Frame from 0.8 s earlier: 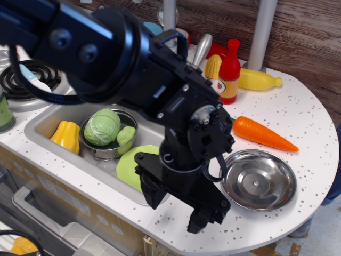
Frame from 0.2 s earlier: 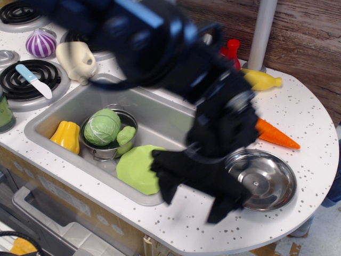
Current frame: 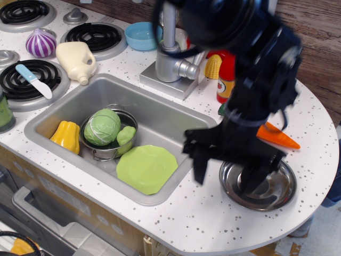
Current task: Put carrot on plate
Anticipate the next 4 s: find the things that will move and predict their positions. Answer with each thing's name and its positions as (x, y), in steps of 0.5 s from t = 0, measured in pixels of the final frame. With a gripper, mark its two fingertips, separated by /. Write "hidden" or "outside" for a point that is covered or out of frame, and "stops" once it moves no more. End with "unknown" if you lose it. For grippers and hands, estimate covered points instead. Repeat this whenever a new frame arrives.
orange toy carrot: (262, 131) (260, 133) (261, 132) (261, 132) (258, 130) (233, 123) (190, 111) (174, 133) (157, 155)
black robot gripper: (200, 183)/(246, 193) (235, 148)/(271, 141) (251, 132)/(280, 122) (250, 136)/(276, 125) (246, 140)/(268, 131) (220, 132)/(242, 124) (176, 118)/(199, 111) (159, 138)/(185, 136) (142, 157)/(171, 160)

